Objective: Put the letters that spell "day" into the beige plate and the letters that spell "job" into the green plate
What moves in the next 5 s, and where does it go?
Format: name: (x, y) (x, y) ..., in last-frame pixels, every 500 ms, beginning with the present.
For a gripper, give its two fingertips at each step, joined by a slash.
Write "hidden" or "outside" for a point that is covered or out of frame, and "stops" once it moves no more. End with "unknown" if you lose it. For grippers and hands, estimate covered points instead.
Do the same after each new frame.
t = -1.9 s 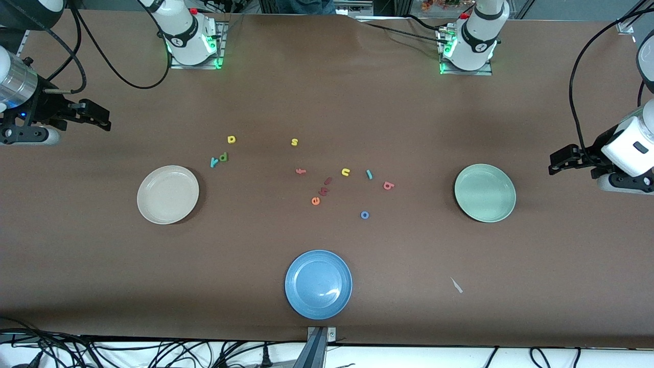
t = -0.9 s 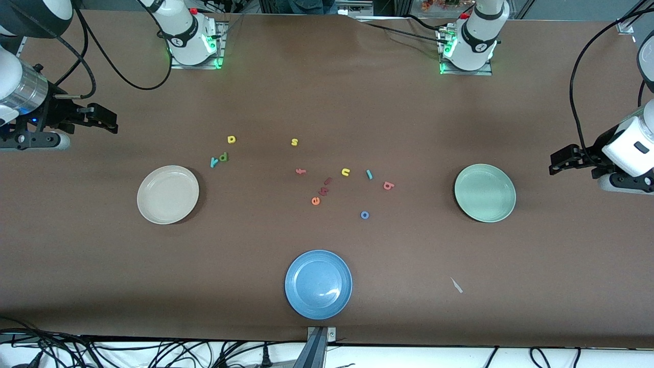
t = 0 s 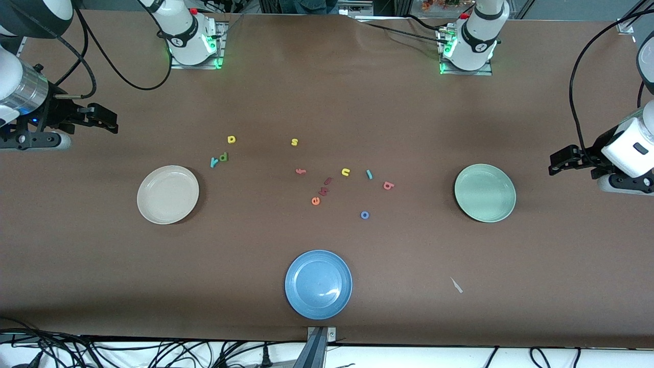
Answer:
robot's left gripper: (552, 171)/(592, 174) (552, 171)/(591, 174) (552, 171)/(591, 174) (551, 171)/(591, 175) (551, 171)/(591, 175) (551, 171)/(591, 175) (551, 171)/(590, 175) (551, 171)/(590, 175) (551, 171)/(590, 175) (550, 172)/(589, 175) (531, 172)/(568, 177)

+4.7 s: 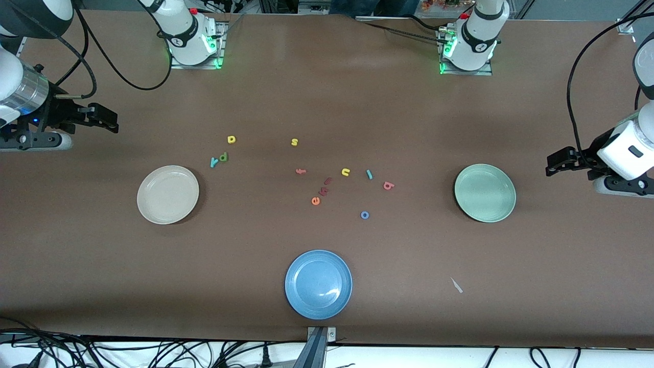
robot's left gripper: (549, 172)/(588, 175) (508, 175)/(543, 178) (454, 187)/(485, 180) (419, 201)/(441, 186) (395, 190)/(411, 173) (382, 188)/(397, 171) (384, 192)/(399, 176) (386, 191)/(395, 181) (385, 190)/(393, 182) (385, 188)/(390, 184) (421, 203)/(427, 198)
robot's right gripper: (76, 130)/(115, 130) (76, 130)/(116, 129) (85, 132)/(125, 130) (89, 134)/(129, 131) (121, 156)/(158, 152) (164, 158)/(195, 153) (178, 159)/(207, 154) (186, 162)/(213, 159) (190, 161)/(216, 162) (195, 161)/(220, 164) (199, 160)/(222, 162)

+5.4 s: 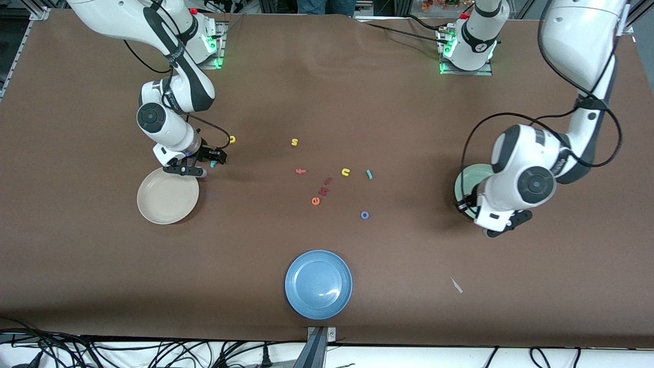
robot's left gripper: (464, 201)/(471, 197) (477, 193)/(484, 191) (456, 201)/(480, 192) (392, 216)/(414, 199) (365, 219)/(385, 204) (361, 221)/(381, 207) (362, 219)/(375, 209) (359, 217)/(372, 207) (361, 215)/(367, 210) (372, 220)/(378, 216) (442, 202)/(449, 199)
robot's right gripper: (202, 160)/(222, 162) (203, 160)/(221, 162) (201, 162)/(219, 164) (200, 164)/(217, 166) (203, 164)/(217, 166) (212, 162)/(226, 164) (211, 163)/(225, 164) (208, 164)/(220, 166) (211, 166)/(215, 166) (211, 166)/(215, 166) (192, 161)/(196, 161)

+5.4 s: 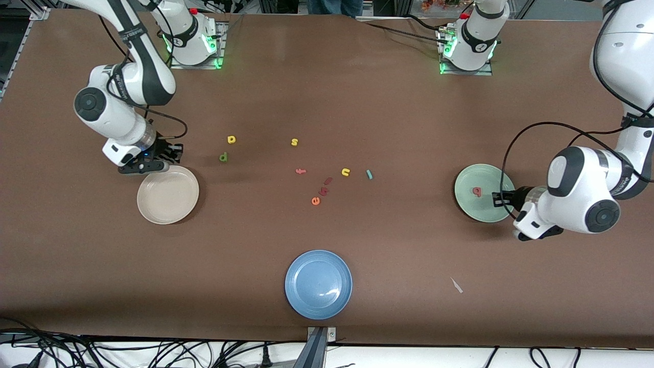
robot's left gripper: (494, 194)/(501, 192) (493, 193)/(502, 192) (484, 192)/(510, 188) (408, 187)/(434, 175) (372, 188)/(390, 177) (366, 185)/(382, 175) (365, 176)/(379, 167) (371, 173)/(373, 172) (402, 183)/(404, 181) (482, 176)/(484, 176) (490, 178)/(492, 178)
robot's right gripper: (173, 161)/(177, 161) (165, 169)/(170, 168) (166, 172)/(169, 171) (161, 179)/(165, 179) (156, 182)/(168, 180) (165, 174)/(178, 173) (194, 165)/(208, 166) (207, 162)/(222, 163) (212, 159)/(228, 159) (215, 158)/(229, 158) (217, 158)/(230, 158)

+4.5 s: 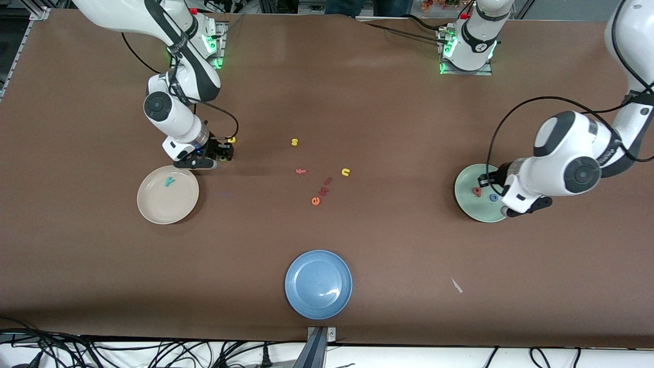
green letter a: (224, 156) (224, 156) hidden hidden hidden hidden (184, 182) stops
robot's left gripper: (483, 176)/(485, 176) (490, 178)/(492, 178) (487, 184)/(500, 181) (519, 191)/(550, 186) (567, 182)/(602, 177) (560, 176)/(601, 174) (562, 176)/(601, 176) (558, 181)/(598, 179) (562, 174)/(604, 174) (566, 173)/(610, 177) (569, 172)/(613, 176)
robot's right gripper: (215, 158)/(230, 158) (217, 158)/(230, 158) (220, 159)/(227, 159) (201, 162)/(209, 161) (175, 167)/(183, 166) (175, 171)/(182, 170) (171, 173)/(188, 170) (184, 165)/(201, 164) (207, 152)/(225, 151) (215, 146)/(235, 142) (217, 145)/(238, 139)

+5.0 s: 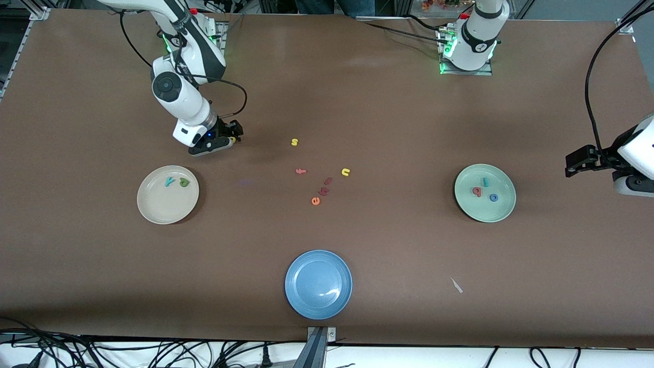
yellow letter d: (231, 139) (231, 139) (231, 139) (231, 139) hidden hidden (190, 150) (156, 170) (166, 193) (168, 198) (168, 198)
robot's right gripper: (217, 145)/(238, 139) (221, 143)/(241, 137) (224, 142)/(240, 137) (226, 142)/(238, 138) (228, 141)/(238, 138) (224, 145)/(232, 142) (193, 149)/(202, 147) (152, 172)/(161, 169) (147, 191)/(162, 187) (125, 197)/(154, 190) (96, 167)/(129, 161)

